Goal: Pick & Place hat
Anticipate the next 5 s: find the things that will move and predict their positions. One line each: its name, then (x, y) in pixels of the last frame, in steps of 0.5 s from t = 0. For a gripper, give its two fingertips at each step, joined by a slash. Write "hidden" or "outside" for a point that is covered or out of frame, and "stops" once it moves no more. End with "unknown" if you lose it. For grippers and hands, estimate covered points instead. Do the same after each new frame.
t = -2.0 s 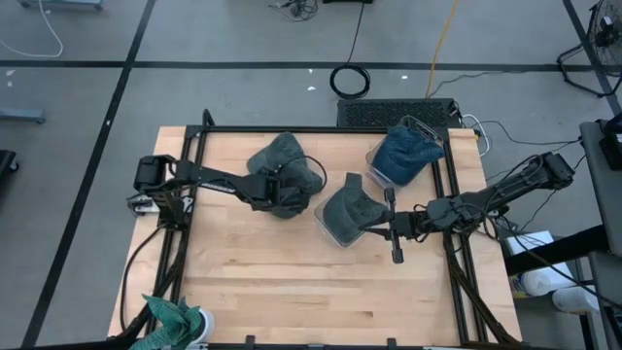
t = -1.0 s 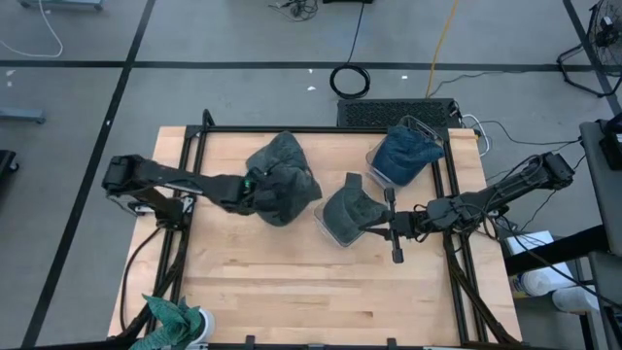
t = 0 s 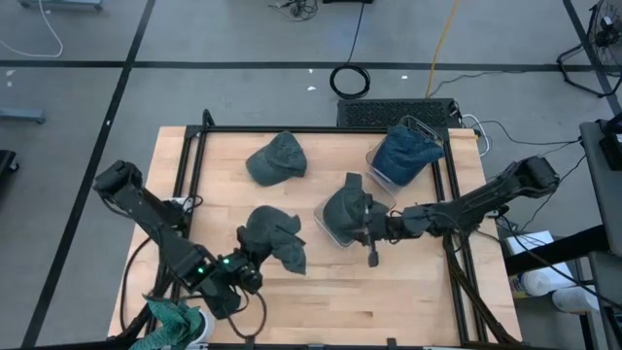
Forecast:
dark green baseball cap: (274, 236) (278, 228) (282, 221) (286, 213) (292, 219) (326, 205) (351, 201) (356, 208) (354, 205) (354, 202) (349, 199)
robot's left gripper: (277, 246)/(277, 247) (284, 226)/(284, 227) (286, 226)/(286, 227) (289, 222)/(289, 222) (290, 223)/(290, 225) (293, 228)/(293, 234) (294, 228)/(295, 233) (288, 222)/(289, 228) stops
robot's right gripper: (338, 233)/(338, 232) (315, 239)/(312, 222) (308, 232)/(306, 216) (304, 241)/(301, 227) (301, 229)/(301, 229) (327, 199)/(327, 199) (354, 190)/(354, 190) (356, 202)/(356, 202) (351, 210)/(351, 210) (360, 201)/(360, 201) (359, 194)/(359, 194)

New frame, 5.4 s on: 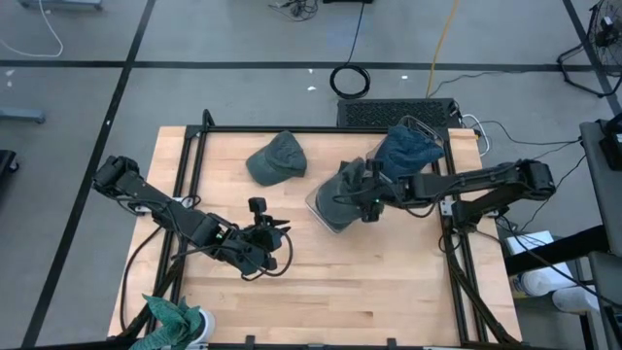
robot's right gripper: (355, 186)/(355, 186) (347, 182)/(350, 170) (352, 181)/(359, 164) (369, 216)/(369, 210) (392, 188)/(395, 181) (376, 198)/(385, 185) (367, 198)/(372, 188) (366, 180)/(366, 179) (352, 185)/(352, 184) (351, 185)/(351, 185) (358, 181)/(358, 180)

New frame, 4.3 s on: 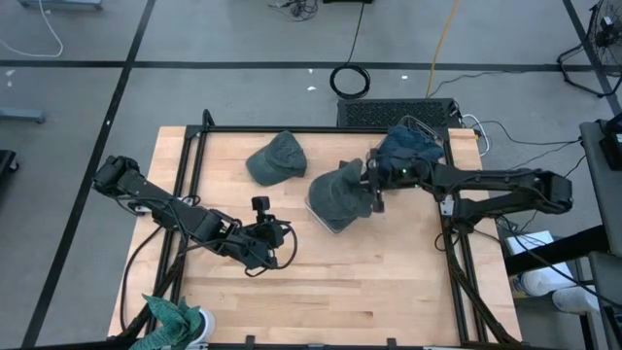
dark green baseball cap: (344, 196) (344, 196) (344, 196) (344, 196) (344, 196) (344, 196) (344, 196) (344, 196) (344, 198) (342, 206) (340, 209)
clear plastic bin: (345, 197) (345, 197) (345, 197) (345, 197) (345, 197) (345, 197) (345, 197) (345, 197) (345, 199) (343, 207) (341, 210)
robot's right gripper: (349, 184)/(349, 183) (360, 181)/(360, 181) (358, 181)/(358, 179) (365, 177)/(369, 166) (363, 186)/(363, 184) (360, 187)/(360, 187) (359, 190)/(359, 190) (355, 179)/(355, 179) (346, 189)/(346, 189) (348, 206)/(348, 206) (359, 212)/(359, 212)

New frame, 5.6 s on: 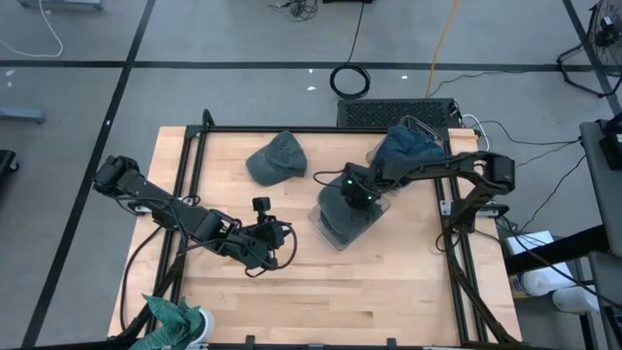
robot's left gripper: (291, 224)/(292, 229) (291, 224)/(292, 229) (291, 224)/(292, 229) (291, 224)/(292, 229) (291, 224)/(292, 229) (292, 217)/(294, 222) (298, 207)/(300, 212) (268, 161)/(279, 174) (264, 154)/(277, 168) (273, 157)/(283, 172) (271, 157)/(280, 170)
robot's right gripper: (365, 209)/(365, 209) (363, 191)/(363, 191) (362, 197)/(362, 197) (362, 192)/(362, 192) (359, 196)/(359, 196) (363, 216)/(363, 216) (394, 202)/(394, 202) (395, 202)/(394, 201) (388, 201)/(390, 184) stops

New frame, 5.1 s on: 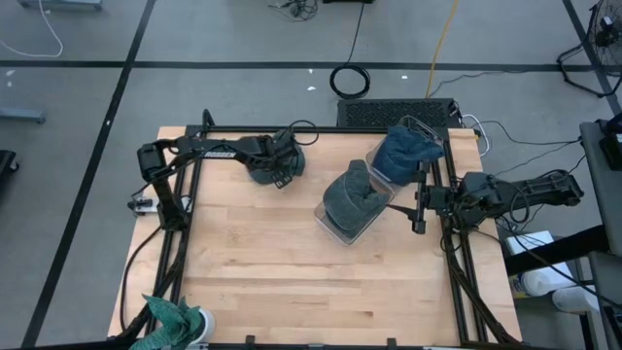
dark green baseball cap: (277, 159) (277, 159) (277, 159) (276, 159) (276, 158) (285, 162) (310, 180) (307, 176) (304, 173) (304, 173) (310, 172)
robot's left gripper: (271, 157)/(279, 170) (273, 159)/(278, 168) (274, 161)/(277, 165) (275, 163)/(276, 164) (274, 163)/(275, 164) (279, 154)/(279, 154) (303, 180)/(303, 180) (301, 187)/(301, 187) (304, 186)/(304, 186) stops
robot's right gripper: (385, 204)/(387, 184) (385, 204)/(387, 184) (385, 204)/(387, 184) (385, 204)/(387, 184) (385, 204)/(387, 184) (382, 205)/(384, 185) (369, 204)/(372, 184) (364, 196)/(362, 179) (349, 195)/(342, 183) stops

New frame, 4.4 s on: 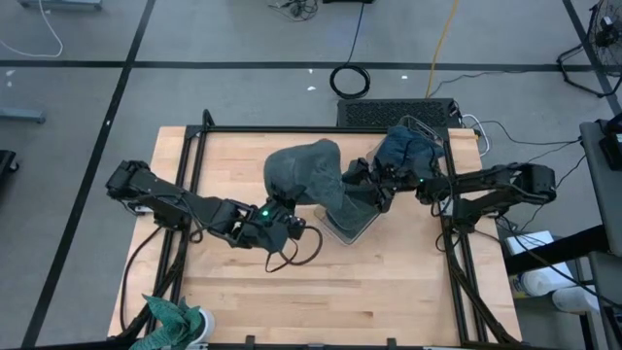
dark green baseball cap: (303, 173) (309, 172) (313, 174) (316, 177) (332, 193) (343, 197) (353, 201) (354, 202) (351, 201) stops
robot's right gripper: (344, 191)/(338, 180) (345, 192)/(338, 181) (346, 191)/(339, 180) (342, 189)/(339, 181) (347, 186)/(347, 186) (348, 173)/(348, 172) (368, 200)/(368, 199) (366, 197)/(366, 196) (369, 203)/(369, 202) (369, 191)/(370, 185) (369, 194)/(370, 177)

